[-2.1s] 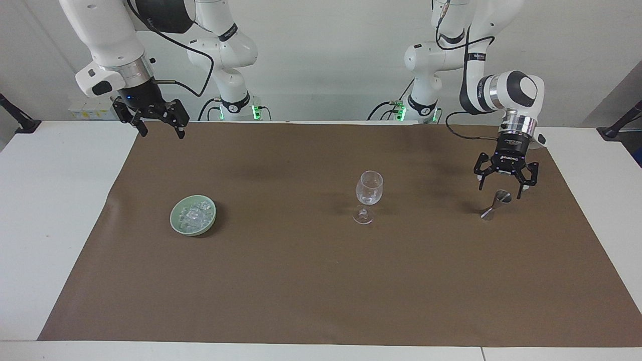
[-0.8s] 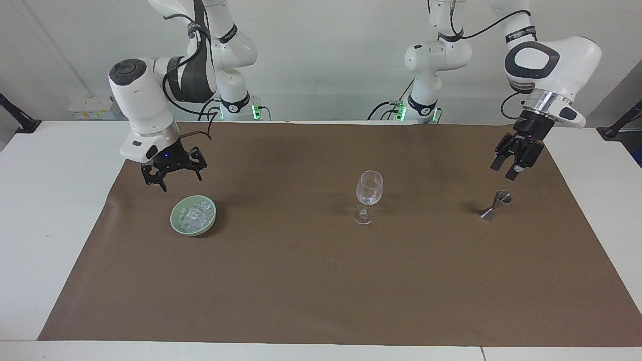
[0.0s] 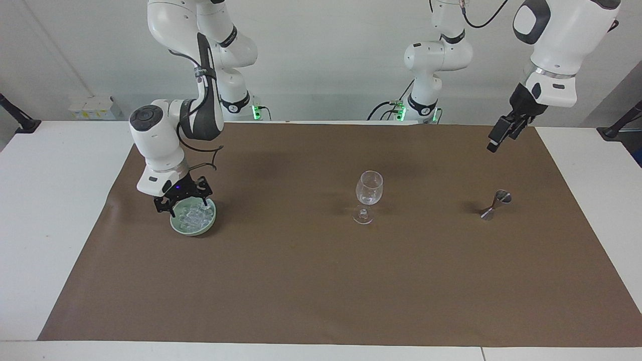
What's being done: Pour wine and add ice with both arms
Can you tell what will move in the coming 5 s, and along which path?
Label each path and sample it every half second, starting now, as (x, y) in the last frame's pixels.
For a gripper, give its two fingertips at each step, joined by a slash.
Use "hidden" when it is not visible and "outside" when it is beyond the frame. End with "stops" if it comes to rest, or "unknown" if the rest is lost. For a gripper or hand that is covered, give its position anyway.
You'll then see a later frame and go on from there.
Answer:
clear ice cube: (192, 215) (192, 215) (192, 215) (192, 215) (192, 215) (186, 204) (198, 183) (236, 161) (293, 152) (333, 152) (354, 162)
robot's left gripper: (493, 150)/(512, 138) (491, 136)/(519, 127) (494, 132)/(526, 128) (491, 132)/(524, 129) (490, 132)/(523, 129) (493, 131)/(526, 129) (492, 131)/(525, 129) (490, 137)/(522, 135) stops
robot's right gripper: (175, 215)/(204, 205) (177, 216)/(204, 207) (182, 217)/(202, 210) (186, 217)/(199, 212) (188, 216)/(196, 214) (182, 206)/(190, 205) (192, 183)/(200, 183) (236, 158)/(245, 159) (292, 149)/(300, 150) (334, 150)/(342, 150) (355, 161)/(362, 161)

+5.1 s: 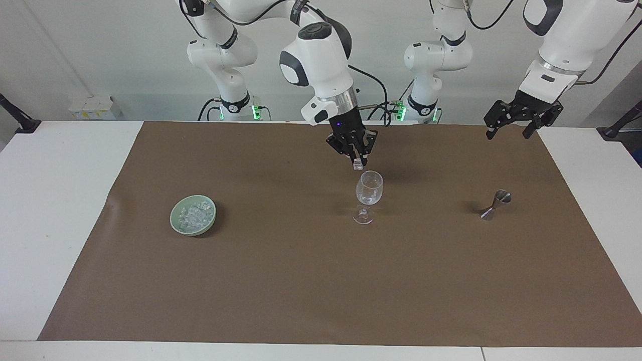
clear ice cube: (358, 164) (366, 172) (369, 176) (369, 187) (368, 198) stops
robot's right gripper: (356, 164)/(364, 164) (365, 172)/(373, 172) (368, 175)/(376, 175) (364, 175)/(380, 175) (359, 174)/(385, 173) (322, 184)/(355, 187) (258, 176)/(292, 184) (205, 167)/(239, 176) (161, 150)/(196, 158) (137, 141)/(174, 147) (133, 136)/(169, 142)

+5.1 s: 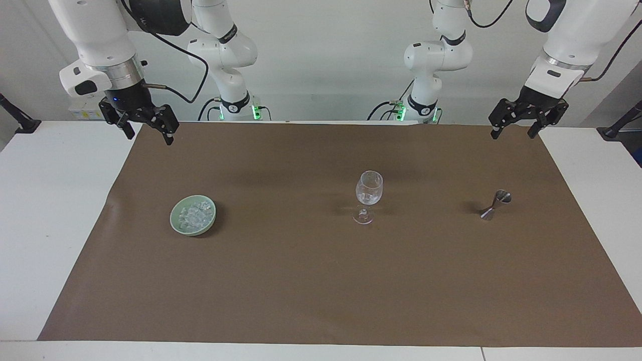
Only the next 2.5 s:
robot's right gripper: (133, 136)/(169, 142) (135, 129)/(170, 134) (146, 122)/(181, 125) stops

